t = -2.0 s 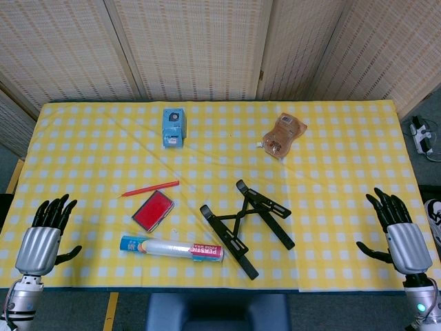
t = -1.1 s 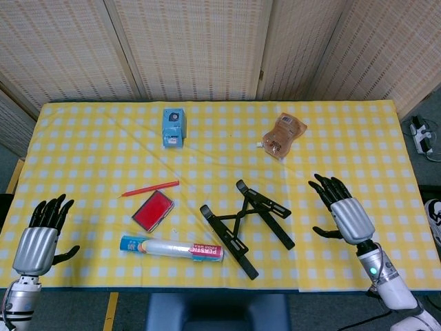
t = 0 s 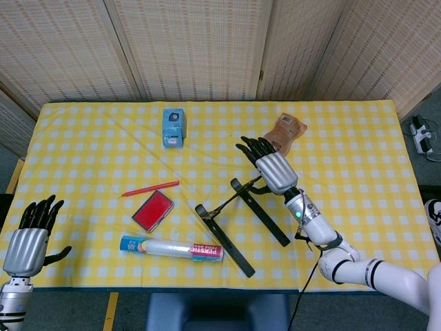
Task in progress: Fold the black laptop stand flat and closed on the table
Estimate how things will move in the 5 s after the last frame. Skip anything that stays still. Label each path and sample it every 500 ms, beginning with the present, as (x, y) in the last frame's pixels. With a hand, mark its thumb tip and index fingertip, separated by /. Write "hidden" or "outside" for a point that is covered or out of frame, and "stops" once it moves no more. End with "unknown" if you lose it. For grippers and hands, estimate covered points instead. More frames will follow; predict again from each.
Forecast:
black laptop stand: (240, 221) (238, 214) (236, 209) stops
right robot hand: (248, 188)/(236, 145) (244, 172)/(229, 128) (236, 164)/(223, 118) (244, 168)/(233, 124) (261, 174)/(255, 130) (253, 180)/(250, 143) (241, 178)/(237, 152) (237, 178)/(233, 154) (238, 179)/(235, 155) stops

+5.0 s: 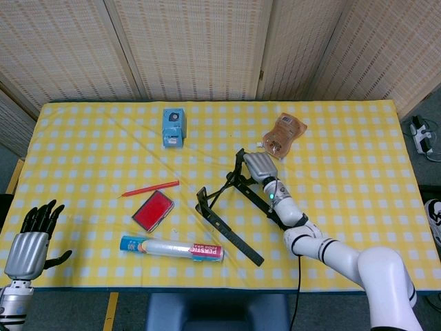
left robot hand: (72, 251)/(64, 205) (74, 250)/(68, 204) (73, 251)/(66, 205) (77, 248)/(71, 203) (82, 246)/(77, 201) (81, 248)/(77, 203) (76, 250)/(71, 205) (75, 251)/(70, 205) (73, 252)/(67, 205) (72, 252)/(66, 206) (75, 251)/(70, 205)
right robot hand: (239, 181)/(238, 157) (246, 181)/(245, 161) (247, 182)/(241, 154) (266, 181)/(258, 149) (266, 211)/(250, 189) (216, 250)/(192, 229) (200, 247)/(179, 227) (199, 241)/(180, 221) (196, 235)/(179, 216) (204, 235)/(185, 211) (228, 203)/(214, 160)

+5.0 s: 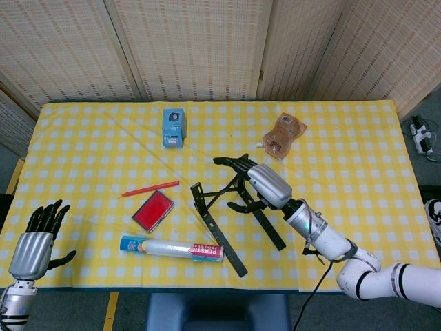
black laptop stand: (234, 212) (234, 212) (234, 212) (238, 222) (242, 226) (242, 226) (242, 226) (242, 226) (241, 226) (239, 226) (234, 224)
plastic food wrap roll: (172, 248) (172, 248) (172, 248) (171, 249) (171, 251) (171, 251) (171, 251) (171, 251) (171, 251) (171, 251) (168, 258)
left robot hand: (75, 251)/(70, 205) (73, 252)/(67, 206) (74, 252)/(67, 207) (80, 247)/(76, 201) (94, 234)/(96, 188) (143, 223)/(161, 181) (171, 225)/(190, 188) (192, 228)/(211, 192) (200, 228)/(219, 192) stops
right robot hand: (228, 203)/(214, 160) (234, 169)/(227, 127) (233, 176)/(226, 135) (249, 194)/(238, 152) (265, 210)/(249, 167) (274, 230)/(245, 191) (274, 222)/(253, 199) (275, 225)/(263, 204) (275, 228)/(265, 210) (266, 230)/(256, 219) (260, 234)/(247, 221)

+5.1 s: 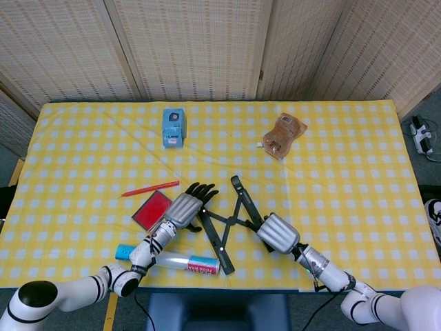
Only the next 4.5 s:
black laptop stand: (233, 223) (226, 223) (222, 221) (220, 220) (219, 220) (218, 220) (217, 219) (219, 215) (221, 210) (221, 210)
left robot hand: (201, 228)/(218, 191) (201, 227)/(216, 190) (203, 228)/(219, 190) (200, 226)/(215, 188) (187, 220)/(202, 180) (178, 217)/(191, 175) (174, 216)/(185, 174) (172, 214)/(183, 172) (169, 210)/(180, 168) (137, 201)/(140, 157)
right robot hand: (259, 234)/(246, 221) (247, 236)/(233, 223) (238, 239)/(223, 227) (231, 241)/(215, 230) (225, 247)/(208, 236) (218, 251)/(202, 241) (215, 250)/(199, 242) (217, 246)/(206, 240) (218, 240)/(206, 231) (255, 223)/(236, 198)

